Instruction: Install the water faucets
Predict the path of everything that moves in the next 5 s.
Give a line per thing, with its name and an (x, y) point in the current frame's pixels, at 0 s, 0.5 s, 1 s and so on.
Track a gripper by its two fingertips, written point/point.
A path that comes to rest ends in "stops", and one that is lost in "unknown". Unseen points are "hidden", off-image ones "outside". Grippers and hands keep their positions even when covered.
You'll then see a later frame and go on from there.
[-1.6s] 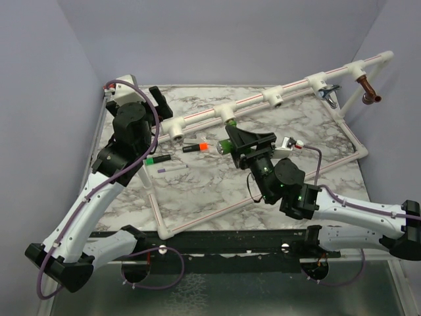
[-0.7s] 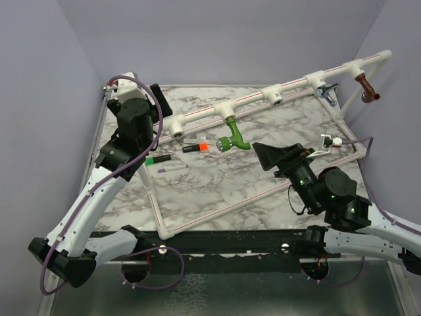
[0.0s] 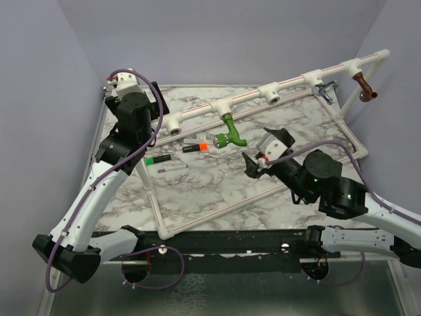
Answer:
green faucet: (230, 134) (229, 134) (228, 134) (228, 134) (228, 133) (229, 131) (234, 128) (237, 128) (238, 130) stops
robot's right gripper: (244, 151)/(264, 128) (241, 145)/(252, 122) (231, 143)/(237, 122) (228, 138)/(232, 126) (229, 134)/(230, 130) (227, 132)/(231, 128) (229, 130)/(235, 128) (232, 128)/(234, 130) (232, 130)/(232, 134) (232, 130)/(232, 136) (233, 135)/(237, 143)

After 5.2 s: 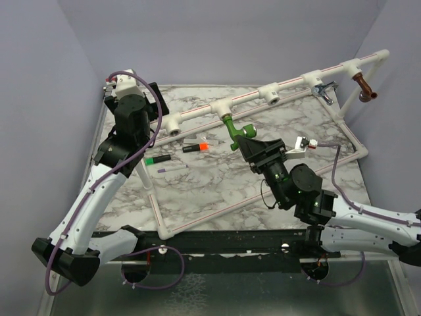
green faucet: (238, 132) (238, 132) (238, 132) (238, 132) (238, 132) (238, 132) (237, 133) (234, 134) (231, 134) (228, 132) (226, 126)
white pipe frame: (259, 135) (259, 135) (259, 135) (259, 135) (259, 135) (259, 135) (259, 135) (258, 134) (258, 134) (257, 134) (252, 128)
robot's right gripper: (237, 136)/(242, 142) (245, 139)/(257, 137) (252, 142)/(270, 127) (250, 145)/(262, 123) (236, 145)/(241, 125) (233, 139)/(236, 128) (233, 134)/(236, 129) (227, 133)/(233, 128) (223, 132)/(230, 130) (224, 128)/(228, 130) (222, 120)/(224, 124)

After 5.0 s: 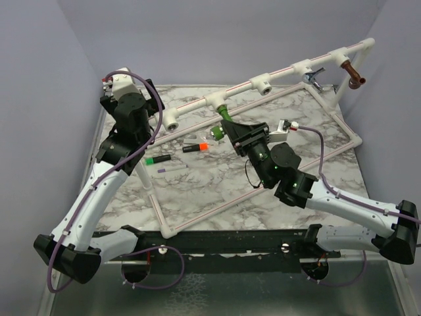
robot's right gripper: (222, 120)/(224, 124) (222, 120)/(222, 124) (220, 120)/(220, 129) (228, 124)/(227, 136) (245, 129)/(248, 137) (254, 129)/(271, 123) (247, 148)/(264, 123) (243, 144)/(248, 122) (236, 135)/(238, 122) (229, 133)/(230, 122) (227, 130)/(227, 127)

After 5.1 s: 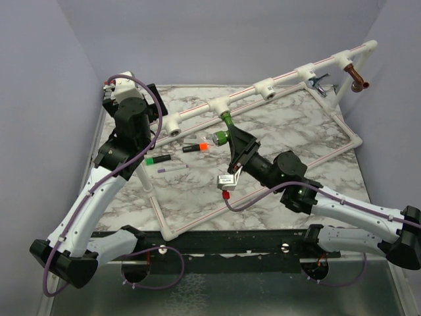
green faucet: (228, 132) (228, 130) (234, 126) (236, 125) (236, 126) stops
robot's right gripper: (226, 131)/(227, 127) (224, 130)/(229, 125) (224, 127)/(231, 124) (227, 123)/(230, 126) (226, 123)/(227, 128) (226, 125)/(226, 131) (222, 129)/(226, 138) (238, 133)/(245, 138) (256, 137)/(272, 131) (254, 143)/(273, 121) (241, 143)/(248, 122)

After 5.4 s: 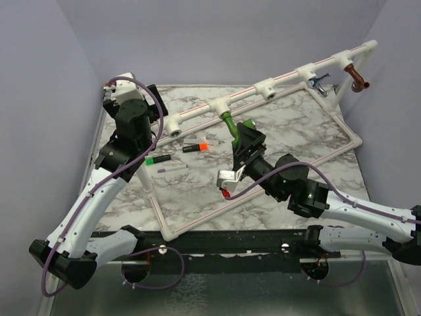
green faucet: (237, 128) (237, 128) (237, 130) (234, 131) (231, 131) (229, 130) (228, 129) (229, 131) (230, 133) stops
robot's right gripper: (232, 141)/(236, 124) (231, 137)/(234, 127) (232, 131)/(234, 127) (228, 130)/(233, 125) (225, 130)/(231, 127) (226, 127)/(229, 129) (226, 126)/(227, 130) (226, 126)/(226, 130) (220, 127)/(221, 134) (228, 129)/(229, 137) (243, 132)/(244, 141)

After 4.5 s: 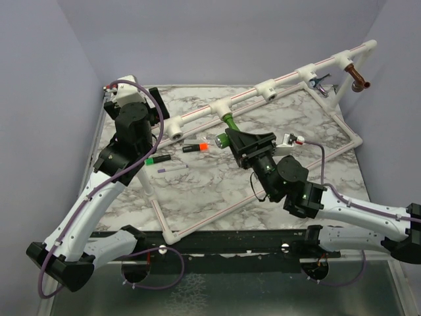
robot's right gripper: (228, 129)/(228, 137) (242, 132)/(244, 141) (258, 134)/(268, 135) (254, 136)/(272, 122) (248, 143)/(256, 125) (239, 136)/(242, 121) (231, 140)/(232, 127) (231, 135)/(232, 130) (229, 135)/(233, 129) (223, 135)/(231, 130) (223, 135)/(232, 133)

